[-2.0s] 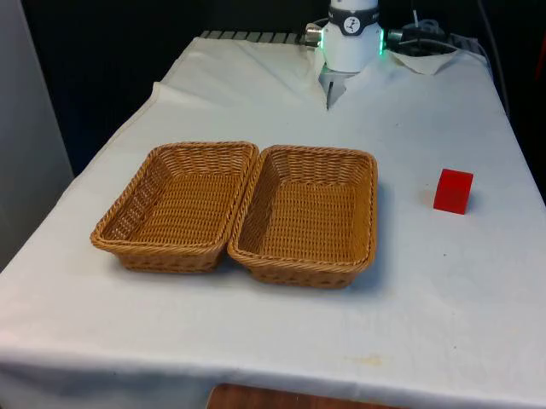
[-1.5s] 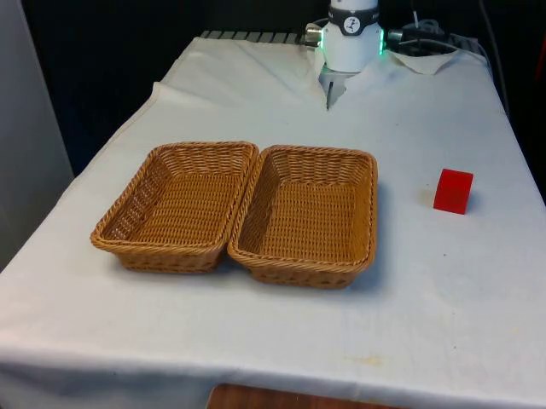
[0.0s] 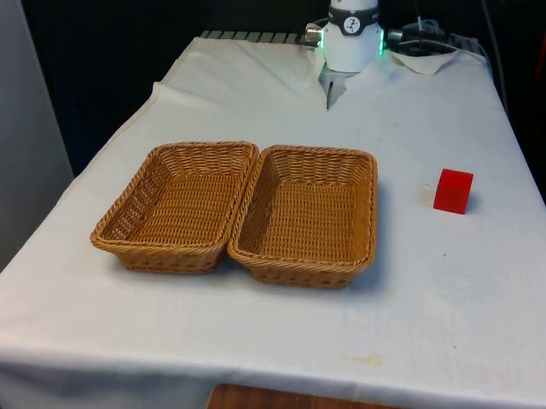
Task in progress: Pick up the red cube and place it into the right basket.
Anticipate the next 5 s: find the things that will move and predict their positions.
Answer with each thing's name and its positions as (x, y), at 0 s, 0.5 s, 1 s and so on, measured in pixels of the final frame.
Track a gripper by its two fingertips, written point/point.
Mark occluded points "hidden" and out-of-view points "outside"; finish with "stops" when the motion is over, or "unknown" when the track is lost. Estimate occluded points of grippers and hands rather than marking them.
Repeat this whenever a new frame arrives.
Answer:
black two-finger gripper: outside (438, 19)/(514, 22) (447, 34)/(522, 36) (457, 47)/(530, 49) (468, 60)/(539, 61) (476, 75)/(544, 77) (474, 101)/(541, 103) (468, 127)/(534, 131) (451, 148)/(516, 154) (432, 159)/(495, 167) (428, 172)/(490, 182)

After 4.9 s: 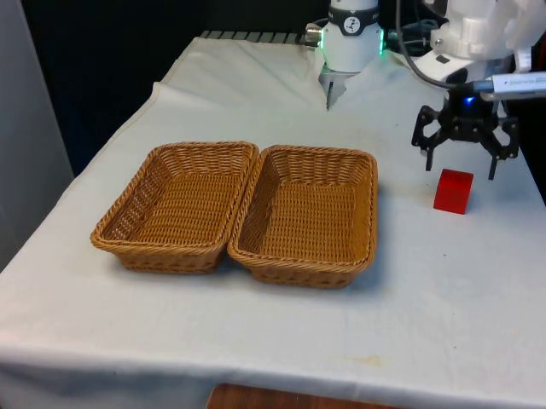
red cube: (453, 191) (453, 191) (456, 192) (462, 181) (468, 162) (472, 142) (459, 135) (432, 136) (399, 138) (363, 139) (324, 145)
black two-finger gripper: (428, 170)/(491, 179) (427, 184)/(488, 193) (435, 189)/(479, 195) (443, 180)/(481, 184) (448, 161)/(488, 164) (452, 143)/(493, 142) (438, 136)/(480, 135) (411, 138)/(452, 136) (378, 140)/(419, 138) (343, 141)/(383, 140) (304, 146)/(343, 147)

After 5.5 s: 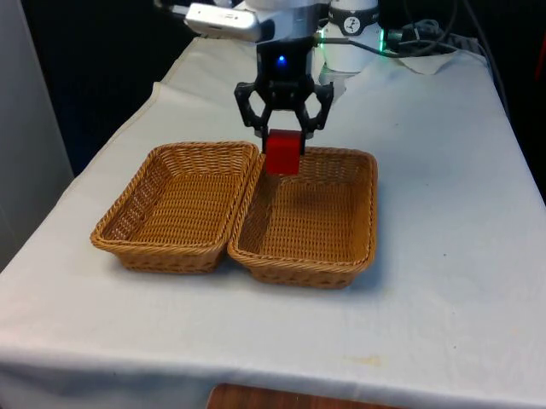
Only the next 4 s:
red cube: (283, 153) (248, 156) (212, 157) (191, 176) (186, 187) (187, 194) stops
black two-finger gripper: (264, 153)/(302, 154) (229, 156)/(267, 159) (193, 156)/(230, 159) (173, 174)/(210, 177) (168, 185)/(205, 188) (162, 186)/(211, 191) (156, 185)/(215, 189) (154, 167)/(215, 172) (160, 144)/(224, 149)

